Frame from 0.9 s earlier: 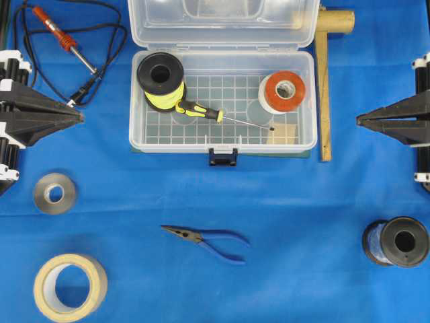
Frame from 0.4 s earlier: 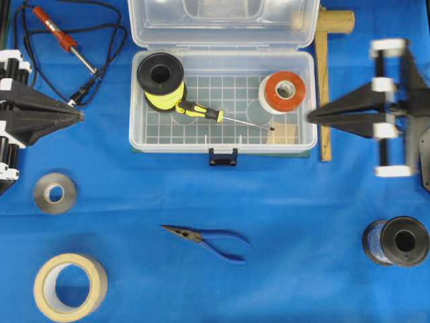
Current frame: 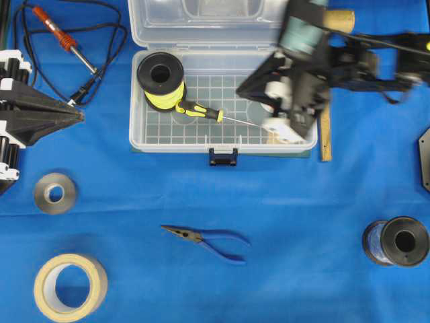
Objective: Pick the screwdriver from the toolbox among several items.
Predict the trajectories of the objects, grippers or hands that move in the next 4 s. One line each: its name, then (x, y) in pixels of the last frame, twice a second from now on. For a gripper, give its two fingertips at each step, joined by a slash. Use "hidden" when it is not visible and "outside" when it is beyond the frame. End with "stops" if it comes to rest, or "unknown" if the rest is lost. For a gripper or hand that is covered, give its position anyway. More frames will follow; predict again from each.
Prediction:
yellow and black screwdriver: (224, 116) (224, 116) (226, 116) (231, 114) (237, 139) (227, 198) (217, 214) stops
robot's left gripper: (77, 116)/(77, 120) (77, 116)/(76, 120) (76, 116)/(76, 120) (76, 110)/(75, 114) (76, 107)/(75, 111) stops
robot's right gripper: (241, 95)/(243, 88) (196, 109)/(220, 80) (204, 126)/(227, 101) (214, 120)/(223, 110) (219, 137)/(230, 124) (201, 212)/(210, 198) (197, 218)/(205, 205) (190, 222)/(211, 188) (253, 173)/(273, 133)

